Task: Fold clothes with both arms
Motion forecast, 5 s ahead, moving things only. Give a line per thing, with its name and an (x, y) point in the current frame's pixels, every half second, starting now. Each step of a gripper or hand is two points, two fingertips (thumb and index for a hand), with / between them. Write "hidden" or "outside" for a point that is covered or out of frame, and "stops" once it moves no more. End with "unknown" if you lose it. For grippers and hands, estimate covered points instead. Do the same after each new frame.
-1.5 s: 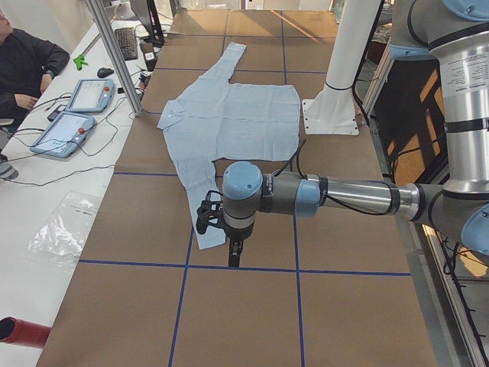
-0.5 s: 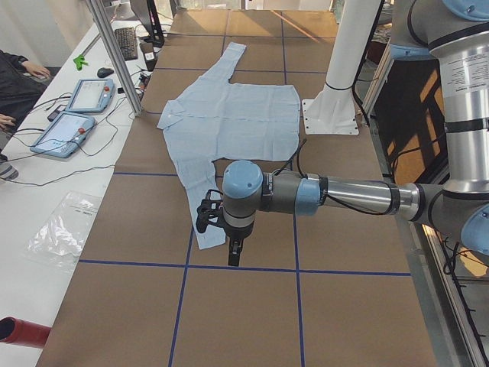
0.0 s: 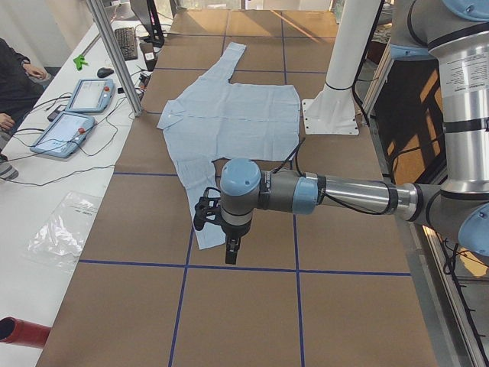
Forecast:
hand on the right: (40, 76)/(45, 77) outside outside outside outside (18, 63)/(21, 65) outside outside outside outside outside
robot's left gripper: (231, 260)/(236, 233) (213, 249)/(221, 223) (205, 243)/(214, 217) (205, 240)/(214, 214) stops
robot's right gripper: (250, 1)/outside outside (244, 10)/(244, 6) (242, 26)/(241, 21) (240, 39)/(240, 33) (241, 45)/(240, 39) (242, 46)/(241, 42) (243, 48)/(242, 44) stops

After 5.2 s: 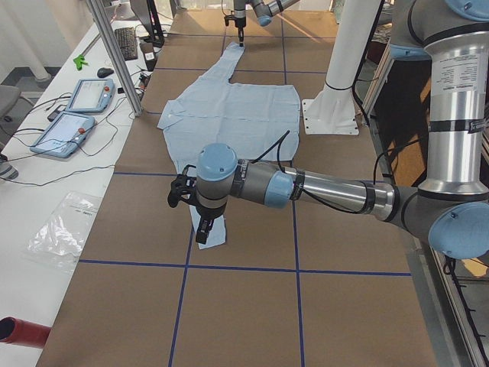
robot's left gripper: (203, 239)/(212, 213) (203, 239)/(212, 213) (203, 239)/(213, 213) (204, 243)/(213, 217) (203, 250)/(211, 223) (201, 252)/(209, 225) (201, 252)/(209, 225) (200, 251)/(208, 224) (199, 250)/(207, 223) (198, 241)/(202, 215) (212, 232)/(211, 208)
robot's right gripper: (242, 47)/(242, 47) (238, 44)/(238, 43) (225, 45)/(225, 45) (212, 67)/(212, 66) (208, 93)/(208, 92) (210, 110)/(209, 110) (209, 119)/(209, 119) (211, 124)/(210, 123) (214, 125)/(208, 118) (215, 112)/(212, 103) (218, 84)/(217, 74)

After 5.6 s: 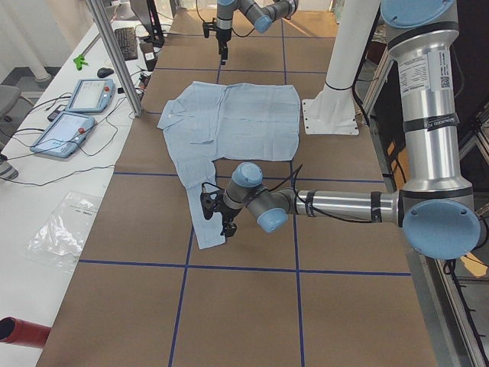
robot's left gripper: (222, 233)/(217, 212) (225, 242)/(220, 224) (223, 242)/(219, 228) (222, 242)/(219, 230) (222, 243)/(219, 232) (222, 244)/(220, 236) (221, 241)/(221, 239) (221, 236)/(220, 236) (215, 214)/(215, 214) (200, 162)/(200, 162) (207, 112)/(207, 112)
robot's right gripper: (224, 65)/(221, 56) (224, 64)/(222, 55) (224, 64)/(222, 55) (224, 65)/(222, 55) (224, 65)/(222, 55) (224, 65)/(222, 55) (224, 65)/(222, 55) (225, 64)/(222, 54) (229, 61)/(226, 52) (233, 56)/(231, 47) (237, 50)/(236, 41)

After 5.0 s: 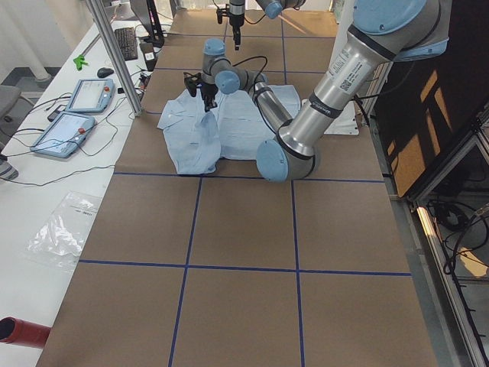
robot's left gripper: (208, 110)/(207, 110) (218, 85)/(218, 85) (220, 90)/(220, 90) (224, 86)/(224, 86) (226, 86)/(226, 86) (238, 90)/(235, 85) (239, 101)/(234, 87) (245, 104)/(239, 90) (252, 110)/(247, 95) (253, 118)/(249, 103) (253, 124)/(249, 109)
robot's right gripper: (237, 50)/(236, 41) (237, 49)/(236, 40) (236, 50)/(235, 40) (236, 51)/(235, 41) (236, 51)/(235, 41) (236, 49)/(235, 40) (237, 48)/(236, 38) (245, 54)/(245, 45) (262, 71)/(262, 63) (275, 82)/(275, 74) (281, 87)/(280, 78)

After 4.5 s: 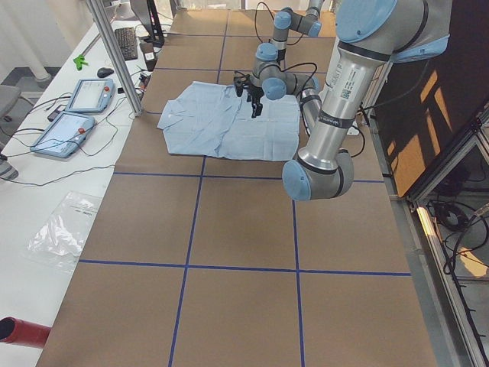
robot's left gripper: (253, 117)/(249, 103) (253, 124)/(249, 109) (254, 124)/(250, 110) (255, 124)/(251, 110) (255, 124)/(251, 110) (255, 124)/(251, 110) (255, 124)/(252, 109) (256, 124)/(252, 110) (255, 125)/(251, 111) (261, 139)/(257, 125) (281, 155)/(276, 142)
robot's right gripper: (275, 82)/(275, 73) (280, 86)/(280, 78) (284, 89)/(283, 80) (287, 90)/(286, 81) (288, 90)/(288, 82) (290, 90)/(290, 83) (292, 90)/(291, 84) (292, 88)/(292, 86) (292, 87)/(292, 87) stops

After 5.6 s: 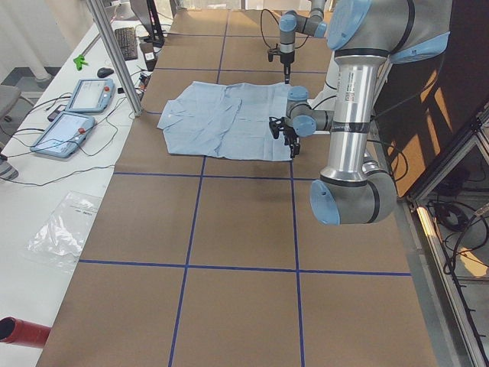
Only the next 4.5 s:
robot's left gripper: (292, 158)/(287, 146) (292, 159)/(287, 148) (292, 161)/(287, 151) (291, 162)/(287, 153) (290, 161)/(287, 155) (289, 159)/(288, 155) (288, 153)/(288, 153) (281, 151)/(281, 151) (276, 150)/(276, 150) (281, 140)/(281, 140)
robot's right gripper: (287, 84)/(287, 84) (287, 84)/(287, 84) (286, 84)/(286, 84) (286, 84)/(286, 84) (285, 83)/(285, 83) (285, 83)/(285, 83) (282, 81)/(282, 81) (273, 75)/(273, 75) (268, 70)/(268, 70) (265, 66)/(265, 66)

